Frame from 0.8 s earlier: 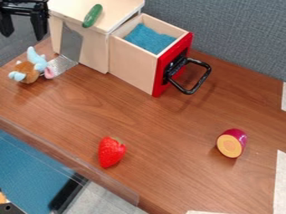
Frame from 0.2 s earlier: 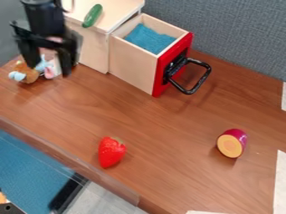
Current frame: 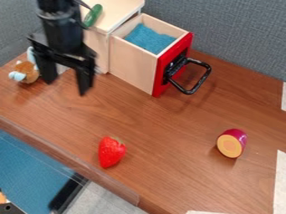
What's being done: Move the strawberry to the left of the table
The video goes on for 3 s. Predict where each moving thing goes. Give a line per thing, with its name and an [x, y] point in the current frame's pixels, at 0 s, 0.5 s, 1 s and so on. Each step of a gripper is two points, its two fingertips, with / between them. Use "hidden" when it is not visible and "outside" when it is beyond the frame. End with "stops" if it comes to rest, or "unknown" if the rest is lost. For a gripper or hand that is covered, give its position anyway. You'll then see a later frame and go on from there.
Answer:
red strawberry: [111, 152] [111, 152] [110, 140] [108, 110] [106, 81] [84, 60] [59, 77]
black robot gripper: [49, 83]/[83, 95] [74, 125]/[105, 140] [89, 139]/[119, 155] [90, 112]/[119, 125] [90, 85]/[119, 94] [69, 65]/[95, 73] [46, 80]/[69, 88]

